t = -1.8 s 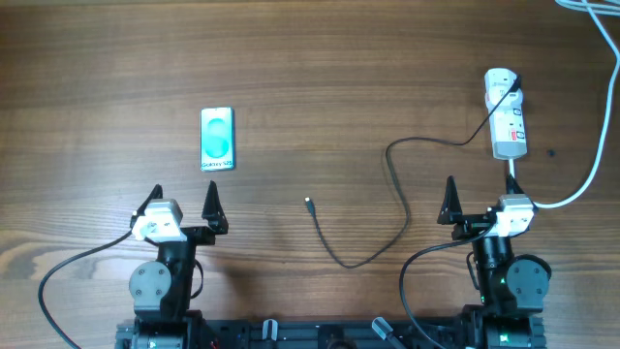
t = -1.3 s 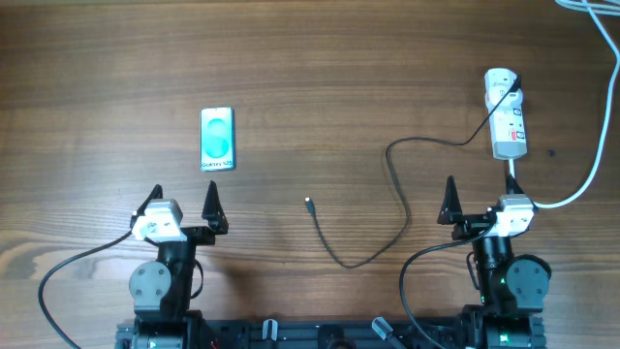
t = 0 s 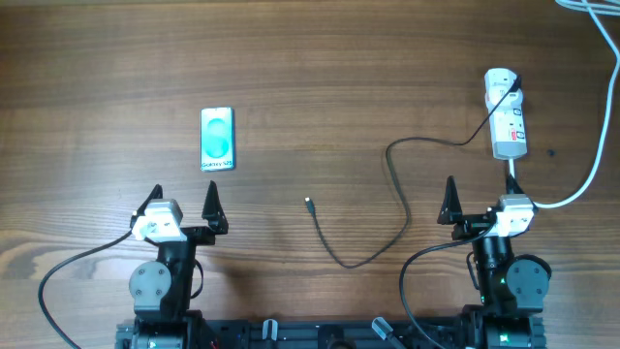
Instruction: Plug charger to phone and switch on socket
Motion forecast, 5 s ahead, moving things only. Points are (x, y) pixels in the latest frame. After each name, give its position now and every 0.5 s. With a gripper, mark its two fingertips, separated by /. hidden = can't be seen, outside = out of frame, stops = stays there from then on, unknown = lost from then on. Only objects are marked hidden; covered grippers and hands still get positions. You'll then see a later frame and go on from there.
robot's left gripper: (161, 186)/(211, 183) (161, 186)/(211, 183) (161, 186)/(211, 183) (161, 186)/(211, 183) (161, 186)/(211, 183) (161, 186)/(211, 183) (161, 186)/(211, 183) (170, 169)/(226, 185) (134, 116)/(200, 126) (184, 85)/(233, 78) (207, 128)/(243, 121)

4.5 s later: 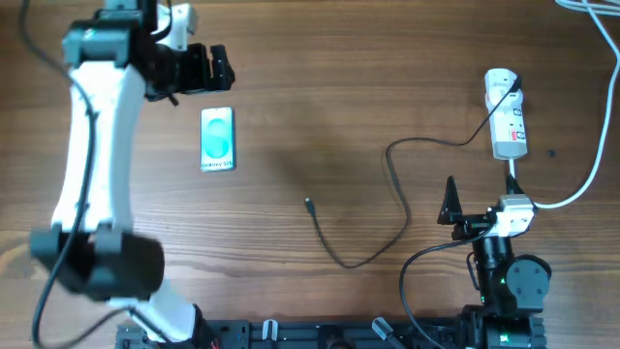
blue Galaxy smartphone: (217, 139) (217, 139) (216, 138) (214, 138) (212, 138) (211, 138) (211, 138) (219, 137) (258, 135) (270, 131) (274, 134)
robot's left gripper: (184, 85)/(233, 78) (207, 128)/(243, 121) (206, 137)/(246, 129) (200, 134)/(241, 126) (193, 133)/(234, 124) (191, 128)/(232, 118) (193, 143)/(233, 134) (206, 149)/(247, 141) (253, 155)/(295, 151) (262, 157)/(301, 141) (249, 144)/(280, 125)

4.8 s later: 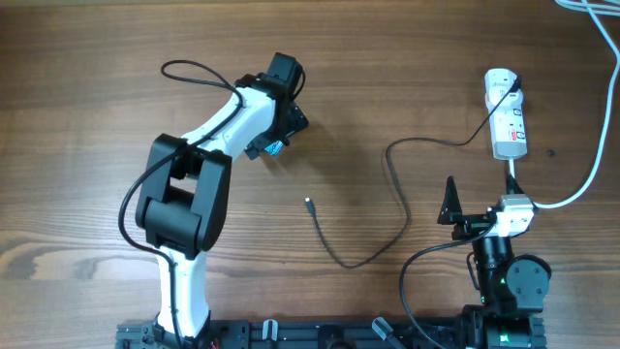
blue Galaxy smartphone: (267, 128) (285, 143) (298, 154) (290, 151) (283, 148) (276, 148) stops
robot's left gripper: (255, 148)/(291, 127) (251, 146)/(276, 131) (287, 175)/(319, 173) (277, 164)/(319, 158) (269, 155)/(301, 147) (254, 149)/(295, 139) (257, 150)/(299, 147) stops

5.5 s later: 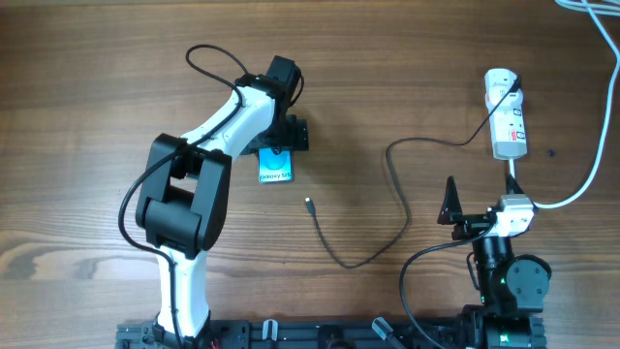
blue Galaxy smartphone: (274, 151) (275, 151) (274, 151) (274, 150) (276, 148) (291, 141) stops
robot's left gripper: (256, 150)/(298, 148) (259, 150)/(295, 149) (262, 150)/(290, 149) (264, 148)/(291, 143) (263, 145)/(287, 136) (283, 141)/(301, 134) stops
robot's right gripper: (451, 178)/(505, 176) (451, 178)/(505, 176) (451, 178)/(505, 176) (451, 178)/(505, 176) (451, 178)/(505, 176) (432, 184)/(477, 177) (447, 123)/(492, 130) (397, 133)/(397, 133) (321, 149)/(352, 154) (283, 153)/(315, 155) (288, 149)/(301, 150)

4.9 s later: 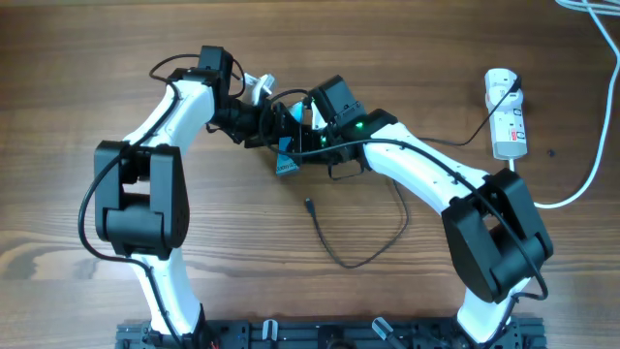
blue Galaxy smartphone: (290, 140) (289, 139) (292, 141) (283, 125) (272, 94) (255, 81) (256, 82) (258, 86) (257, 89) (255, 93) (250, 107)
robot's left gripper: (283, 139)/(301, 132) (282, 139)/(302, 132) (281, 139)/(307, 130) (290, 130)/(305, 118) (281, 96)/(281, 94) (267, 79)/(269, 83) (267, 80)/(268, 81) (269, 83)/(271, 84) (271, 85)/(272, 86) (267, 89)/(267, 89) (259, 120)/(260, 119)
robot's right gripper: (288, 150)/(304, 151) (287, 149)/(295, 151) (292, 152)/(293, 153) (286, 138)/(287, 138) (278, 110)/(279, 110) (260, 105)/(261, 105) (259, 107)/(260, 107) (262, 111)/(262, 111) (266, 112)/(266, 112) (275, 113)/(278, 113) (311, 145)/(341, 152)

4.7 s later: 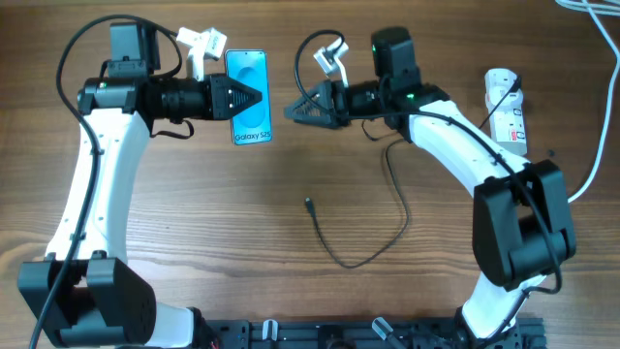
blue Galaxy smartphone: (248, 97) (252, 114) (256, 130) (249, 133) (256, 132) (258, 132) (257, 131) (254, 131) (258, 129) (266, 127) (269, 127)
black charger cable: (398, 187) (398, 187) (398, 187) (398, 187) (407, 182) (409, 180) (412, 180) (412, 179) (400, 174) (393, 173) (425, 178)
robot's left gripper: (258, 96)/(258, 96) (268, 140)/(268, 140) (261, 133)/(261, 132) (248, 135)/(248, 134) (261, 132)/(261, 131) (261, 131)/(261, 131) (261, 131)/(261, 131) (257, 131)/(257, 131) (264, 128)/(265, 127) (277, 126)/(277, 126) (277, 126)/(277, 126)
robot's right gripper: (286, 114)/(295, 119) (328, 156)/(366, 162) (330, 192)/(337, 191) (304, 217)/(323, 213) (344, 198)/(347, 197) (357, 188)/(369, 190) (362, 190)/(363, 190) (358, 188)/(359, 188) (318, 176)/(319, 176) (296, 181)/(296, 181) (377, 206)/(378, 206)

